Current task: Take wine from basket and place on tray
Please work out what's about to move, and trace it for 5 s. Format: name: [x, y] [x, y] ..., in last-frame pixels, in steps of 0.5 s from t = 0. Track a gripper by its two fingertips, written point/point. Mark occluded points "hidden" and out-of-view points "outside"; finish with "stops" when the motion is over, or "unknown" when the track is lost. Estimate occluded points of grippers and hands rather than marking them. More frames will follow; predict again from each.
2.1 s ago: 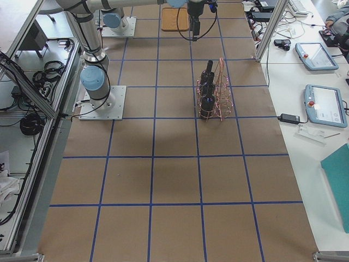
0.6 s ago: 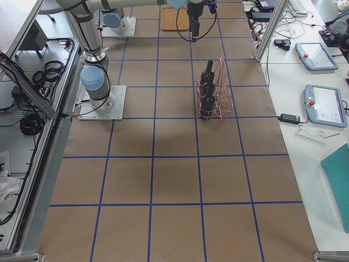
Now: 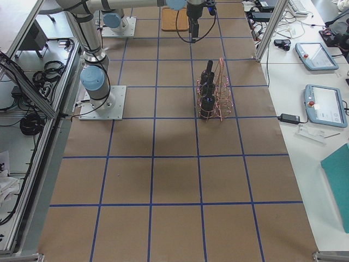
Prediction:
robot's right gripper: [191, 33]/[193, 43] [191, 34]/[193, 44] [191, 36]/[193, 46] [192, 42]/[194, 52] [194, 51]/[196, 62] [197, 59]/[200, 69] [204, 68]/[207, 79] [207, 73]/[210, 82] [209, 76]/[211, 82] [211, 77]/[212, 81] [213, 74]/[215, 77]

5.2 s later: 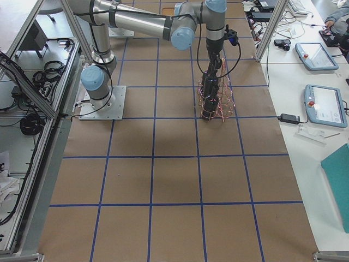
dark wine bottle: [212, 83] [204, 66] [197, 48] [182, 35] [175, 32] [174, 33] [173, 34] stops
robot's right gripper: [213, 69]/[215, 73] [210, 48]/[212, 51] [198, 26]/[200, 29] [182, 13]/[182, 16] [172, 13]/[171, 16] [172, 16]/[171, 19] [173, 19]/[172, 22] [173, 20]/[172, 23] [173, 18]/[171, 24] [179, 12]/[177, 21] [187, 20]/[187, 29]

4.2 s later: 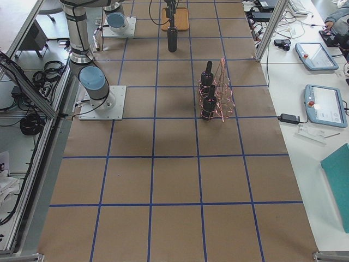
dark wine bottle: [172, 36] [172, 36] [172, 36] [172, 36] [172, 36] [172, 36] [172, 36] [172, 36] [171, 36] [175, 27] [181, 12]
robot's left gripper: outside outside outside outside/[173, 3] [174, 6]/[173, 13] [175, 13]/[174, 20] [175, 16]/[174, 23] [174, 19]/[173, 24] [173, 21]/[172, 23] [175, 14]/[174, 17] outside
robot's right gripper: [175, 14]/[172, 22] [182, 14]/[180, 22] [189, 24]/[190, 33] [191, 33]/[193, 42] [192, 38]/[195, 47] [191, 39]/[195, 48] [191, 36]/[195, 46] stops

